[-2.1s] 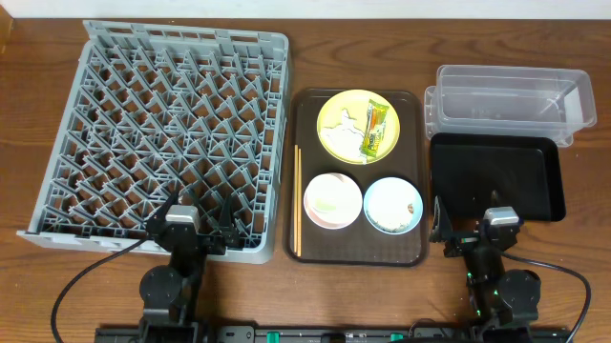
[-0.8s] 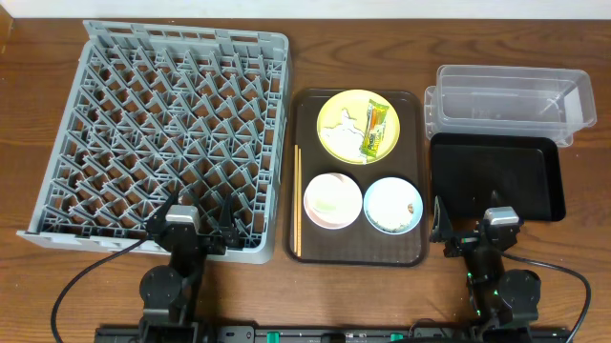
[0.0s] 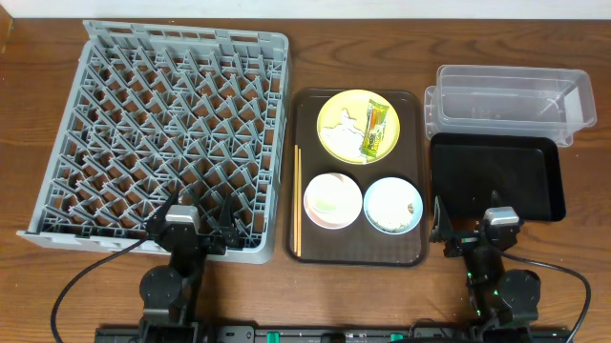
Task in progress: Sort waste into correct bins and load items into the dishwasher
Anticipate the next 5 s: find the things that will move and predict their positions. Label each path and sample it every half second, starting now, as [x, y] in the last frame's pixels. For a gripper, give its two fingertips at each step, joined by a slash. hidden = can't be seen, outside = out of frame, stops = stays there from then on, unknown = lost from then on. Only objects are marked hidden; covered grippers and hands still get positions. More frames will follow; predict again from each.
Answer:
robot's right gripper: [438, 197]/[489, 193] [436, 199]/[485, 197] [433, 178]/[483, 177] [417, 143]/[465, 138] [407, 112]/[452, 105] [386, 110]/[429, 100] [368, 113]/[410, 107] [366, 127]/[397, 129] [374, 132]/[384, 134] [398, 113]/[398, 113] [513, 88]/[513, 88]

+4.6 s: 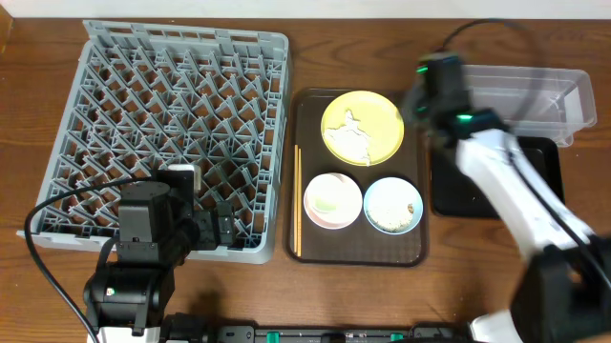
crumpled white napkin: [348, 138] [348, 138] [348, 138] [348, 138] [348, 138] [371, 106] [428, 71] [467, 95] [489, 109] stops
robot's right gripper: [422, 96]/[422, 96] [516, 92]/[516, 92] [497, 75]/[514, 95] [384, 105]/[415, 103] [334, 135]/[362, 127] [354, 131]/[354, 131] [465, 64]/[465, 64] [521, 80]/[521, 80] [489, 80]/[513, 93] [412, 164]/[438, 166] [368, 219]/[391, 208]

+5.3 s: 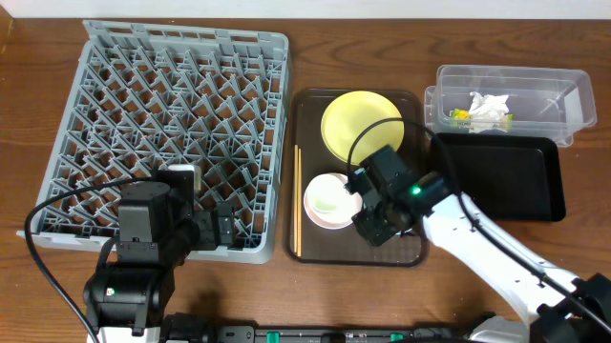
light blue bowl: [392, 205] [392, 205] [392, 205] [394, 206] [396, 208] hidden [469, 160] [464, 162] [480, 161] [510, 162] [508, 154]
rice and food scraps: hidden hidden hidden hidden hidden hidden [474, 170] [472, 174] [484, 183] [497, 189] [505, 189]
robot's right gripper: [359, 230]/[378, 217] [366, 231]/[379, 223] [369, 229]/[376, 225] [372, 229]/[376, 227] [374, 220]/[374, 220] [410, 158]/[410, 158] [455, 152]/[455, 152] [454, 150]/[454, 150] [482, 145]/[482, 145] [520, 149]/[520, 149] [519, 139]/[519, 139]

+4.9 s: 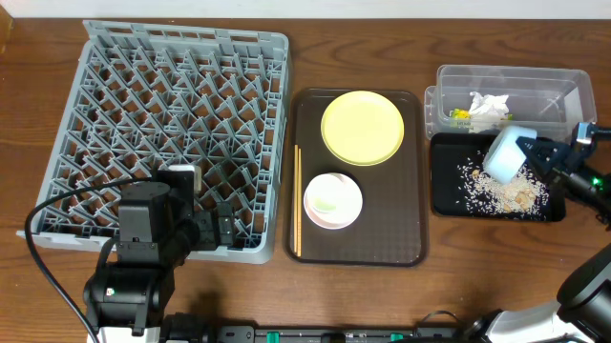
light blue bowl: [508, 153] [507, 154] [510, 154] [473, 144] [398, 130] [364, 124] stops
white cup: [329, 196] [329, 196] [329, 196] [329, 196] [329, 196] [329, 196] [329, 196] [331, 196] [332, 196] [344, 170] [332, 151]
robot's left gripper: [183, 203]/[233, 205] [183, 203]/[233, 205] [183, 203]/[233, 205] [183, 203]/[233, 205] [183, 203]/[233, 205] [183, 203]/[233, 205] [183, 203]/[233, 205] [183, 203]/[233, 205] [183, 203]/[233, 205] [183, 203]/[233, 204] [236, 158]/[272, 155]
robot's right gripper: [519, 140]/[519, 140] [522, 136]/[522, 136] [532, 135]/[532, 135] [501, 129]/[501, 129] [387, 127]/[387, 127] [343, 138]/[343, 138] [336, 141]/[355, 130] [338, 154]/[359, 141] [339, 194]/[346, 192] [359, 156]/[359, 156] [342, 147]/[342, 147]

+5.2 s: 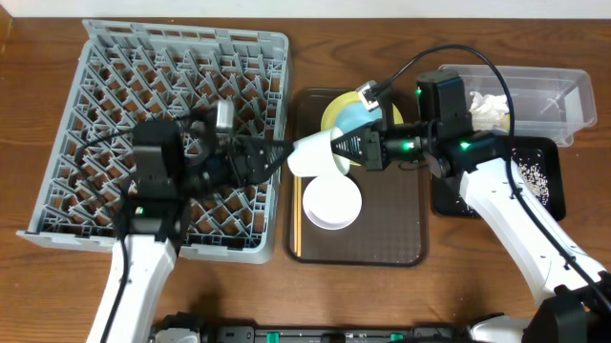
white cup: [318, 154] [314, 152] [314, 150] [313, 148] [313, 149] [314, 149] [304, 139] [274, 132] [203, 158] [181, 178] [190, 190]
robot's left gripper: [268, 147]/[292, 147] [293, 148]/[300, 149] [318, 158]/[322, 161] [319, 158]/[322, 160] [319, 154]/[323, 156] [319, 152]/[322, 155] [317, 144]/[322, 154] [270, 131]/[283, 134] [196, 168]/[220, 157] [156, 195]/[186, 180] [177, 203]/[204, 188]
robot's right gripper: [330, 145]/[330, 145] [323, 142]/[323, 142] [322, 138]/[322, 138] [322, 139]/[322, 139] [322, 141]/[322, 141] [322, 142]/[322, 142] [323, 142]/[325, 141] [363, 133]/[366, 133] [398, 155]/[405, 154] [413, 153]/[422, 151] [413, 154]/[423, 152]

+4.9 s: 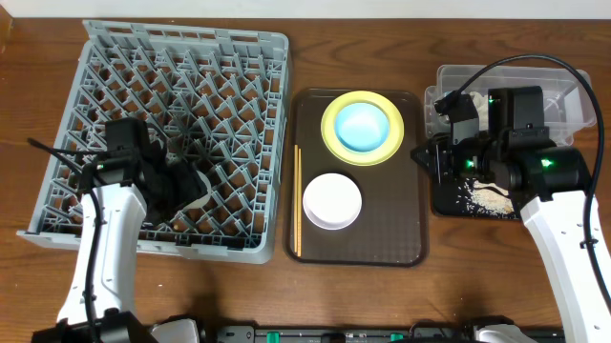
pale pink bowl: [332, 201] [332, 201] [332, 201] [332, 201] [332, 202] [332, 203] [283, 152] [231, 120] [210, 115] [202, 115] [204, 117]
robot's left gripper: [176, 202]/[203, 187] [171, 204]/[207, 185] [206, 173]/[249, 167] [315, 174]/[357, 194] [341, 212]/[362, 226] [352, 217]/[353, 218] [318, 142]/[319, 143] [234, 107]/[234, 107] [208, 102]/[208, 102] [199, 101]/[199, 101] [198, 101]/[198, 100]
robot's right gripper: [413, 154]/[423, 152] [412, 155]/[423, 153] [431, 159]/[453, 158] [450, 162]/[504, 170] stops

